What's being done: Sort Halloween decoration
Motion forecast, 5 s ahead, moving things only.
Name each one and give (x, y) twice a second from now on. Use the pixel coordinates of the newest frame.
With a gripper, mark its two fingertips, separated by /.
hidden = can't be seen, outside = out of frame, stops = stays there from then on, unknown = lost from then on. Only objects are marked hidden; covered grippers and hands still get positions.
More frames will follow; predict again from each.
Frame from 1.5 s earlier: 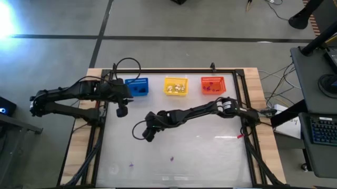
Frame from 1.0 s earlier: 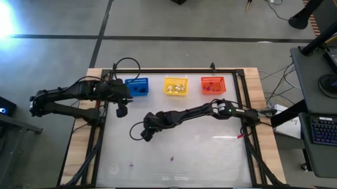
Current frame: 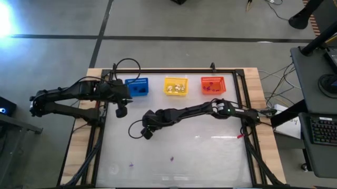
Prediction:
robot's left gripper: (132, 99)/(133, 101) (132, 99)/(132, 101) (131, 100)/(131, 102) (131, 99)/(131, 101) (131, 94)/(132, 96) (133, 92)/(134, 94) (133, 92)/(134, 94) (127, 91)/(128, 93) (120, 89)/(121, 91) (119, 92)/(120, 94) (120, 94)/(121, 96)
robot's right gripper: (149, 126)/(149, 126) (164, 115)/(164, 115) (177, 102)/(177, 102) (193, 80)/(193, 80) (204, 80)/(204, 79) (208, 88)/(208, 88) (207, 86)/(209, 84) (194, 96)/(196, 95) (184, 119)/(186, 117) (179, 140)/(182, 138) (172, 152)/(175, 150)

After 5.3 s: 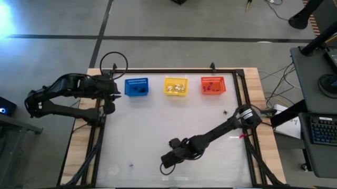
robot's right gripper: (169, 161)/(174, 159) (172, 159)/(177, 156) (171, 150)/(175, 148) (171, 147)/(175, 145) (173, 146)/(174, 145) (175, 145)/(175, 145) (186, 129)/(186, 129) (194, 107)/(194, 107) (205, 92)/(205, 92) (208, 84)/(208, 84) (207, 84)/(207, 84)

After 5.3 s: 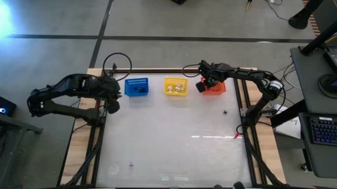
robot's left gripper: (121, 94)/(121, 96) (119, 102)/(120, 104) (124, 108)/(124, 110) (124, 111)/(125, 114) (123, 134)/(124, 138) (121, 151)/(121, 156) (125, 161)/(124, 167) (129, 164)/(128, 170) (130, 165)/(130, 169) (131, 166)/(131, 167) (132, 166)/(132, 166)
robot's right gripper: (207, 85)/(208, 85) (205, 84)/(208, 82) (204, 81)/(207, 79) (204, 82)/(208, 80) (206, 88)/(210, 86) (203, 93)/(207, 92) (194, 103)/(198, 102) (189, 111)/(193, 109) (189, 115)/(193, 113) stops

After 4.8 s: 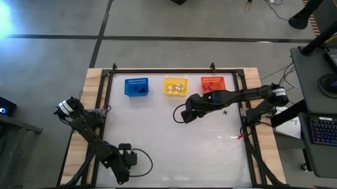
robot's left gripper: (132, 166)/(132, 166) (135, 163)/(135, 163) (144, 150)/(144, 150) (152, 133)/(152, 133) (157, 127)/(157, 127) (159, 124)/(159, 124) (160, 124)/(160, 124) (161, 122)/(161, 122) stops
robot's right gripper: (189, 116)/(193, 115) (189, 120)/(192, 119) (184, 126)/(187, 123) (172, 120)/(176, 118) (161, 123)/(164, 121) (160, 123)/(163, 122) (159, 121)/(162, 120) stops

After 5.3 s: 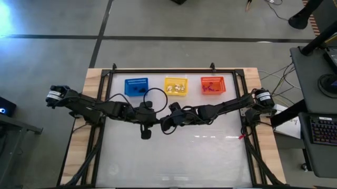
robot's left gripper: (161, 121)/(161, 121) (160, 119)/(160, 119) (160, 118)/(160, 118) (160, 118)/(160, 119) (161, 116)/(161, 119) (154, 110)/(154, 113) (149, 109)/(149, 112) (148, 98)/(148, 101) (147, 94)/(147, 97) (146, 94)/(147, 97) (142, 95)/(143, 98)
robot's right gripper: (160, 121)/(160, 121) (159, 120)/(160, 119) (159, 118)/(160, 118) (159, 119)/(160, 119) (160, 120)/(160, 120) (169, 118)/(169, 118) (195, 105)/(195, 105) (207, 91)/(207, 91) (215, 85)/(215, 85) (213, 86)/(213, 86) (213, 87)/(217, 85)

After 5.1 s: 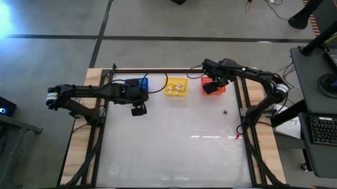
robot's left gripper: (142, 95)/(143, 98) (140, 93)/(141, 97) (140, 93)/(140, 96) (140, 93)/(141, 96) (139, 93)/(140, 96) (132, 91)/(133, 94) (128, 87)/(129, 90) (124, 86)/(125, 89) stops
robot's right gripper: (214, 89)/(219, 86) (220, 103)/(226, 101) (222, 112)/(228, 110) (225, 115)/(227, 114) (223, 111)/(224, 111) (202, 100)/(202, 100) (187, 95)/(187, 95) (167, 90)/(167, 90) (150, 84)/(150, 84) (144, 87)/(144, 87) (144, 87)/(144, 86)

